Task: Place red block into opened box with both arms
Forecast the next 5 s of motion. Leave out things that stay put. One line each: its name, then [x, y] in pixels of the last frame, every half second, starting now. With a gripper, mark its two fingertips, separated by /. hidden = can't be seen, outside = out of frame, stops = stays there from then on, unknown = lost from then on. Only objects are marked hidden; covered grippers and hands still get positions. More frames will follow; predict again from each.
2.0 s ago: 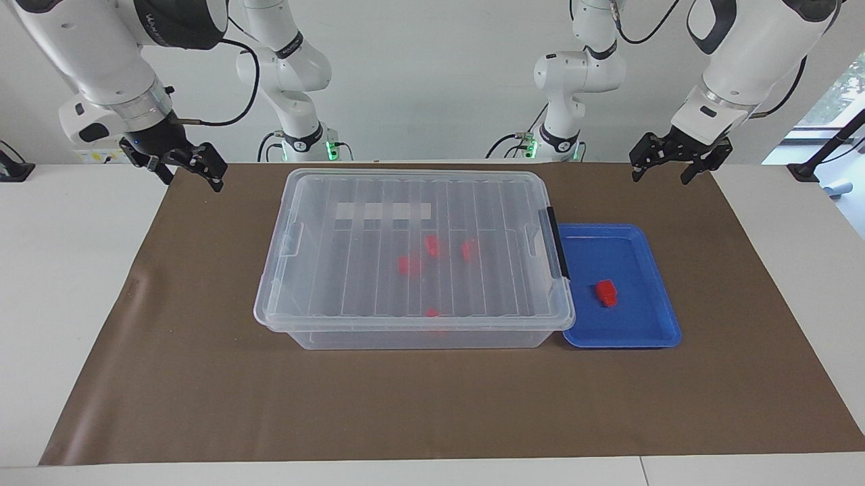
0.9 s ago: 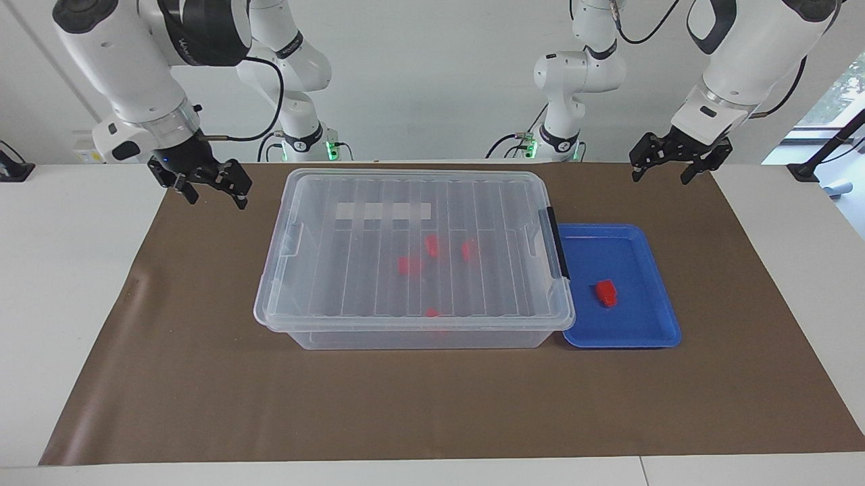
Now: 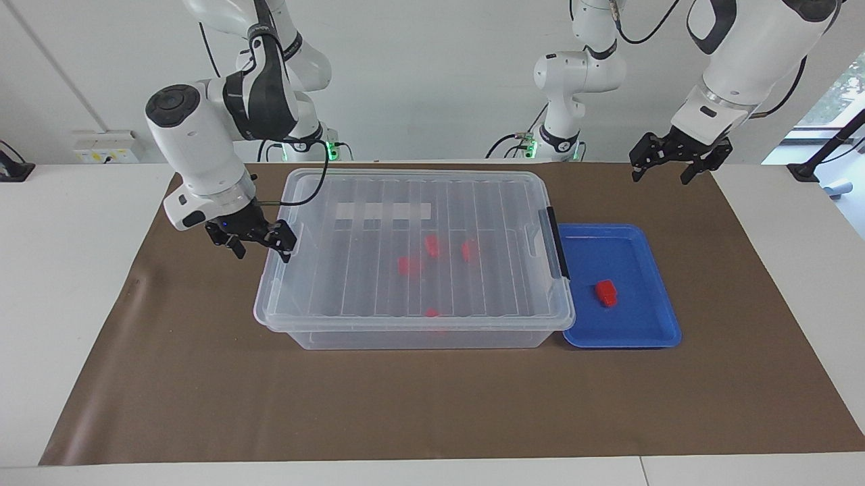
clear plastic lid: [415, 246] [415, 246] [415, 246] [415, 246] [413, 246] [397, 246] [381, 245] [369, 244] [354, 244] [329, 243] [310, 243]
robot's left gripper: [640, 177]/[686, 178] [640, 177]/[686, 178] [640, 177]/[686, 178] [640, 177]/[686, 178] [640, 177]/[686, 178] [640, 177]/[685, 178] [628, 202]/[673, 204] [601, 258]/[641, 260] [588, 285]/[624, 287] [590, 290]/[616, 290] [602, 287]/[616, 287]
robot's right gripper: [243, 255]/[285, 259] [249, 254]/[290, 258] [248, 252]/[289, 256] [241, 253]/[282, 256] [236, 253]/[277, 256] [220, 255]/[262, 255] [205, 255]/[247, 255] [191, 254]/[234, 254] [178, 252]/[221, 251] [154, 249]/[198, 247] [137, 246]/[180, 243]

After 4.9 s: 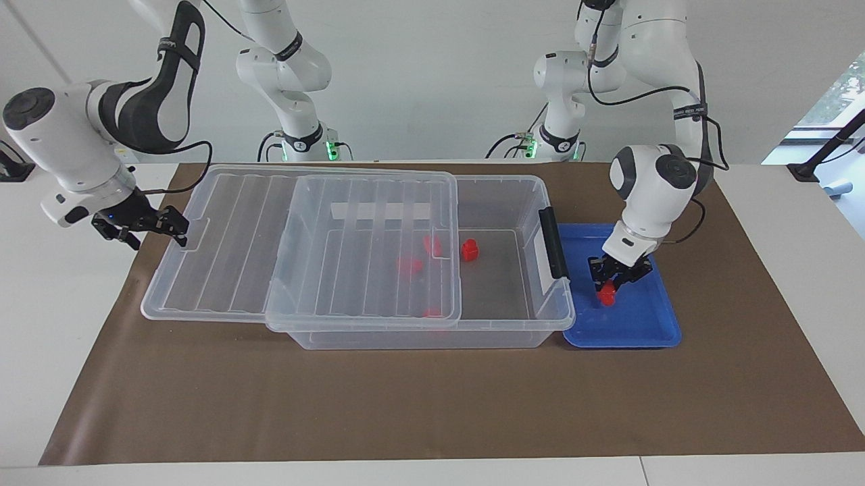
red block: [607, 293] [624, 268] [588, 237] [519, 227] [489, 259] [487, 281] [492, 292] stops
robot's left gripper: [601, 288]/[614, 288] [618, 262]/[633, 263] [582, 228]/[598, 230] [510, 220]/[526, 222] [483, 254]/[497, 256] [481, 280]/[494, 280] [487, 290]/[500, 290] [486, 293]/[509, 294] [490, 264]/[530, 263] [507, 241]/[548, 238] [561, 233]/[603, 230]
robot's right gripper: [138, 246]/[182, 243] [132, 244]/[175, 241] [126, 243]/[170, 240] [134, 232]/[179, 228] [144, 199]/[191, 197] [161, 172]/[209, 173] [160, 178]/[209, 179] [161, 178]/[210, 179] [161, 178]/[210, 179] [159, 181]/[206, 182] [157, 200]/[167, 200]

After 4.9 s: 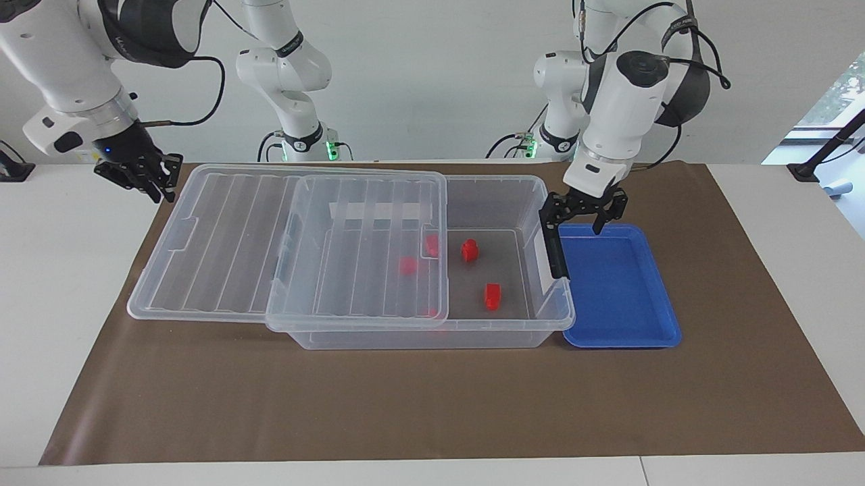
clear plastic lid: [299, 242] [299, 242] [299, 242] [304, 242] [325, 244] [345, 246] [372, 246] [394, 246] [412, 246] stops
robot's left gripper: [554, 235]/[595, 231] [578, 228]/[621, 226] [586, 226]/[629, 224] [631, 210]/[676, 210] [652, 189]/[698, 190] [648, 171]/[695, 173] [648, 168]/[694, 169] [650, 168]/[696, 170] stops
robot's right gripper: [157, 198]/[172, 197] [135, 222]/[136, 222] [143, 241]/[144, 241] [152, 242]/[152, 242] [177, 247]/[178, 247] [209, 250]/[209, 250] [235, 251]/[235, 251] [252, 250]/[253, 250] [267, 249]/[268, 249] [253, 231]/[253, 231] [205, 181]/[205, 182]

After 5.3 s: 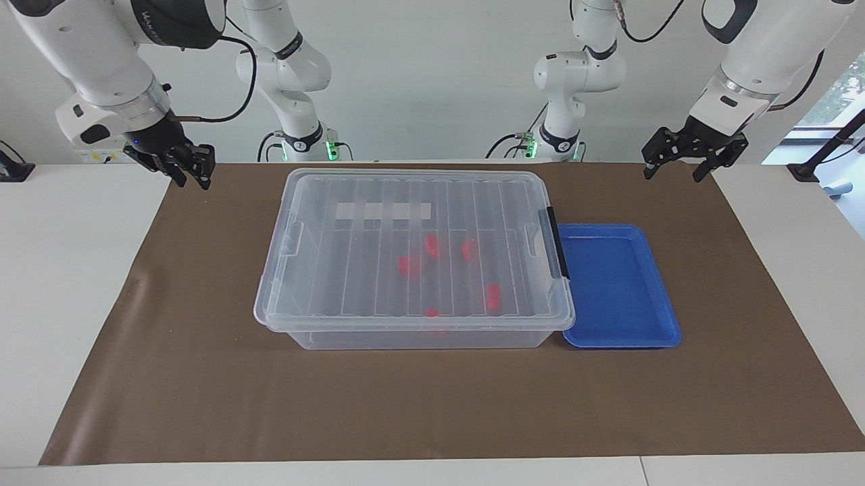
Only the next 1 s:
robot's right gripper: [185, 182]/[205, 184] [162, 180]/[210, 186] [163, 185]/[211, 190]

